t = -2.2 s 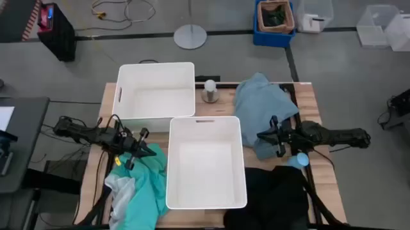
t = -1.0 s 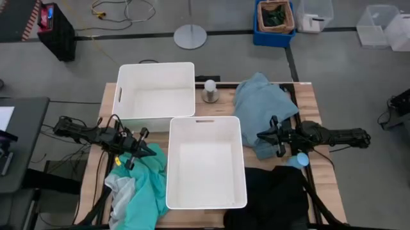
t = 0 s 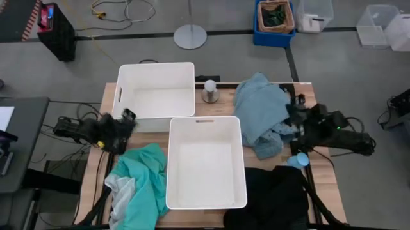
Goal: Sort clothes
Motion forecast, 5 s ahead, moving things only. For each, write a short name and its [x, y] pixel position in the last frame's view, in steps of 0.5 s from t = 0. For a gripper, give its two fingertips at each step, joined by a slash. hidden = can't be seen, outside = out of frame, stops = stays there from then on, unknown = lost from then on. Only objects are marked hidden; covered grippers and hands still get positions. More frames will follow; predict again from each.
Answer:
robot's left gripper: [135, 121]/[135, 121] [131, 112]/[131, 112] [147, 115]/[147, 115] [158, 119]/[158, 121] stops
robot's right gripper: [286, 105]/[286, 104] [294, 81]/[293, 79] [262, 73]/[261, 72] [236, 95]/[236, 93] [247, 96]/[254, 92] [245, 108]/[257, 101] [248, 114]/[260, 108] [251, 119]/[258, 115] [253, 120]/[255, 119] [249, 117]/[258, 114] [247, 124]/[256, 120]

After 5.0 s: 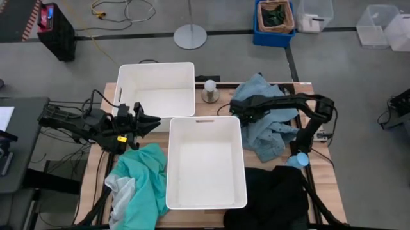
light blue denim garment: [265, 118] [263, 106] [261, 95] [259, 83] [251, 72] [242, 97] [228, 131] [214, 147] [209, 150] [205, 139] [201, 118]
robot's right gripper: [247, 124]/[256, 120] [250, 122]/[251, 122] [256, 102]/[257, 101] [267, 79]/[268, 79] [266, 70]/[266, 69] [262, 98]/[262, 97] [257, 131]/[257, 129] [232, 143]/[231, 141] [224, 147]/[223, 145] [222, 142]/[221, 140] [216, 117]/[216, 115]

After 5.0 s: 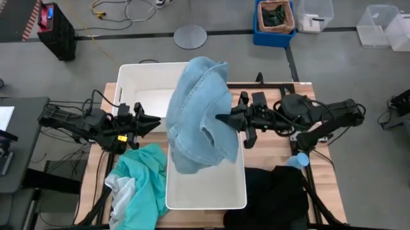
light blue denim garment: [201, 118] [202, 125] [202, 133] [206, 146] [206, 147] [202, 109] [193, 76] [171, 68] [156, 74] [159, 84] [161, 93]
robot's left gripper: [160, 119]/[160, 122] [160, 119]/[160, 122] [160, 119]/[160, 122] [160, 119]/[160, 122] [160, 119]/[160, 122] [160, 119]/[160, 122] [156, 121]/[155, 125] [141, 115]/[139, 120] [131, 110]/[129, 115] stops
robot's right gripper: [216, 117]/[216, 115] [215, 118]/[215, 116] [216, 129]/[215, 127] [220, 142]/[219, 140] [220, 142]/[219, 140] [215, 112]/[215, 111] [213, 64]/[213, 63] [177, 60]/[177, 59] [158, 64]/[159, 62] [159, 60]/[164, 58] [161, 79]/[165, 75]

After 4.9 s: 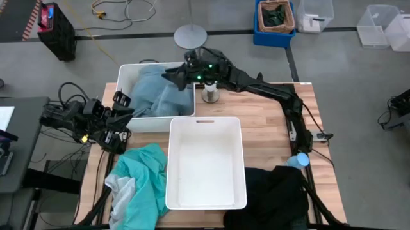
teal and white garment: [137, 188] [137, 188] [137, 188] [137, 188] [137, 188] [137, 188] [137, 188] [138, 186] [140, 164] [137, 125] [131, 98]
robot's left gripper: [134, 110]/[132, 115] [134, 110]/[132, 115] [142, 110]/[140, 114] [157, 134]/[156, 141] [146, 158]/[145, 170] [144, 176]/[144, 189] [144, 184]/[145, 193] [141, 184]/[141, 184] [143, 156]/[143, 156] [120, 82]/[120, 82] [123, 81]/[123, 81]
robot's right gripper: [162, 75]/[166, 71] [154, 112]/[155, 103] [152, 134]/[152, 122] [176, 123]/[175, 108] [187, 116]/[188, 100] [185, 115]/[186, 99] [184, 114]/[186, 98] [186, 111]/[187, 96] [198, 103]/[200, 87] [214, 118]/[213, 101] [219, 129]/[220, 112]

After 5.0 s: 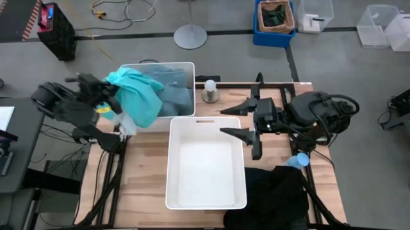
teal and white garment: [131, 98] [144, 100] [156, 95] stops
light blue bottle: [295, 162] [295, 162] [295, 162] [295, 162] [295, 162] [295, 162] [295, 162] [295, 162] [295, 163] [291, 164] [274, 166]
robot's left gripper: [123, 81]/[123, 81] [149, 81]/[149, 81] [167, 73]/[167, 73] [171, 86]/[171, 86] [164, 88]/[165, 89] [160, 71]/[167, 74] [160, 75]/[165, 80] [164, 83]/[168, 89] [169, 93]/[171, 100] [171, 96]/[174, 103] [171, 96]/[174, 103]
robot's right gripper: [219, 129]/[220, 112] [220, 124]/[222, 108] [219, 128]/[221, 111] [223, 136]/[224, 118] [224, 140]/[225, 123] [224, 140]/[226, 124] [227, 145]/[228, 129] [255, 191]/[255, 176] [256, 222]/[256, 207] outside/[258, 228] outside/[256, 223]

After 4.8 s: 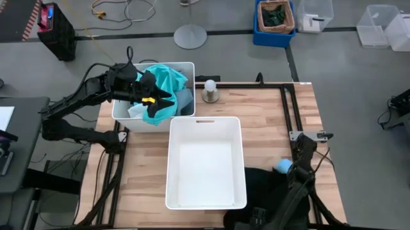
black garment: [271, 198] [270, 199] [270, 199] [269, 195] [265, 179] [248, 152] [220, 153] [206, 171] stops
light blue bottle: [284, 166] [258, 165] [257, 164] [257, 163] [258, 162] hidden [257, 164] stops
robot's right gripper: outside/[257, 225] outside/[257, 229] outside [271, 213]/[271, 213] [270, 169]/[270, 169] [269, 120]/[269, 120] [217, 141]/[217, 140] [211, 146]/[211, 135] [241, 164]/[242, 147] [263, 199]/[263, 182] outside/[275, 219]

